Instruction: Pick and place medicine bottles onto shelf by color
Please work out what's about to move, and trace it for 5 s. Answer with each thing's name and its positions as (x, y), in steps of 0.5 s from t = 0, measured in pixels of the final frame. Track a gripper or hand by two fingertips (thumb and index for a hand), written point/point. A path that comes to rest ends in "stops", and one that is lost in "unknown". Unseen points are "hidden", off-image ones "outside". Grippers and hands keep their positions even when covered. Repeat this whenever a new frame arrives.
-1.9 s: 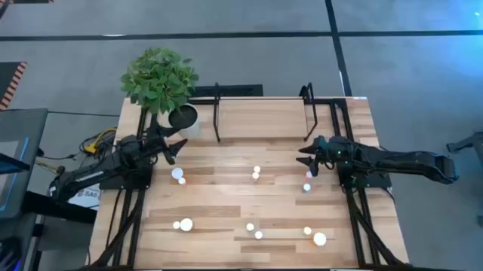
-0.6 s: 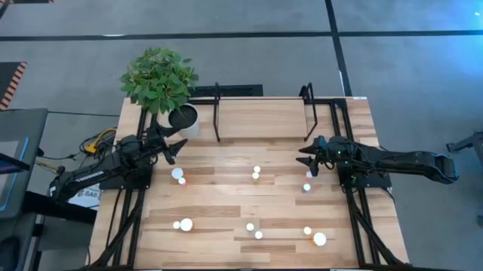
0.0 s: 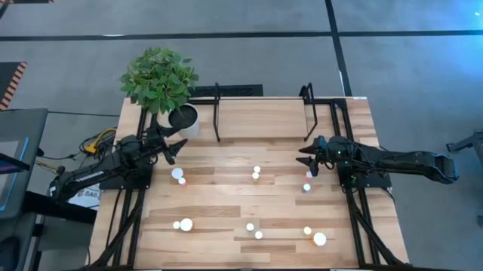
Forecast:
robot's left gripper: (183, 129)/(188, 140) (182, 127)/(188, 138) (180, 125)/(187, 136) (182, 128)/(185, 132) (184, 131)/(185, 134) (180, 128)/(180, 131) (188, 139)/(193, 144) (181, 160)/(189, 167) (176, 166)/(187, 173) (174, 163)/(185, 171) (174, 167)/(186, 173)

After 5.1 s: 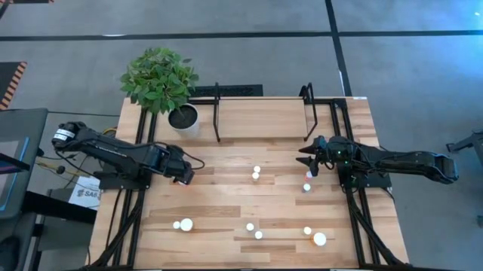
robot's left gripper: (173, 168)/(185, 174) (173, 171)/(185, 177) (174, 170)/(186, 176) (174, 169)/(186, 175) (173, 169)/(185, 174) (173, 170)/(185, 175) (173, 172)/(186, 177) (175, 173)/(184, 176) (180, 170)/(189, 174) (184, 169)/(192, 173) (192, 171)/(199, 175)

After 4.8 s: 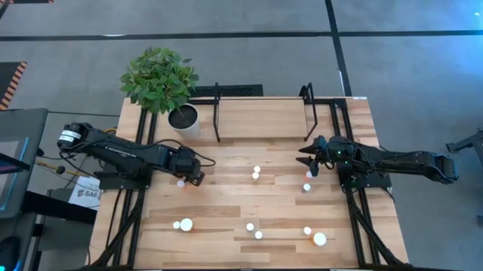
large orange medicine bottle: hidden hidden hidden hidden (230, 152) (234, 142) (238, 134) hidden hidden hidden hidden
robot's left gripper: (189, 171)/(196, 174) (198, 167)/(205, 172) (214, 162)/(219, 169) (226, 156)/(229, 164) (228, 143)/(230, 152) (234, 134)/(234, 144) (242, 125)/(242, 135) (243, 117)/(244, 125) (237, 110)/(240, 117) (236, 109)/(238, 117) (236, 106)/(237, 114)

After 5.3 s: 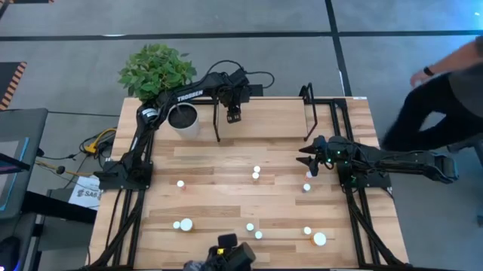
human hand: (416, 79)/(412, 84) (451, 11)/(441, 16) outside outside outside outside outside outside outside outside outside
robot's left gripper: (236, 105)/(238, 113) (234, 102)/(236, 110) (234, 101)/(236, 111) (234, 98)/(237, 108) (234, 98)/(237, 108) (238, 91)/(240, 102) (242, 91)/(244, 103) (256, 98)/(259, 110) (255, 136)/(255, 149) (256, 162)/(256, 177) (253, 163)/(257, 176)

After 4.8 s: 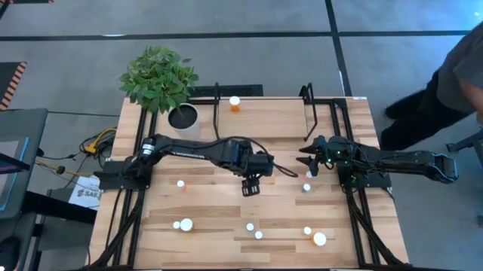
robot's left gripper: (252, 164)/(254, 178) (249, 166)/(253, 178) (252, 169)/(257, 181) (252, 167)/(258, 179) (253, 171)/(258, 182) (251, 172)/(257, 183) (253, 169)/(259, 180) (254, 175)/(259, 184) stops

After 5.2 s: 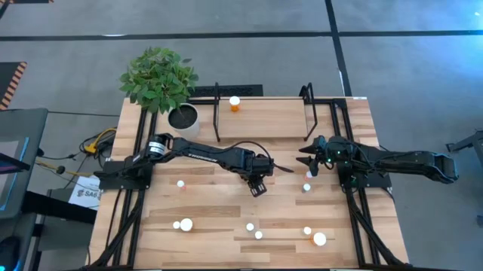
robot's left gripper: (254, 175)/(257, 180) (254, 178)/(256, 183) (258, 175)/(260, 179) (261, 164)/(262, 169) (259, 152)/(261, 157) (257, 136)/(259, 140) (256, 119)/(259, 124) (256, 113)/(259, 117) (252, 114)/(255, 117) stops

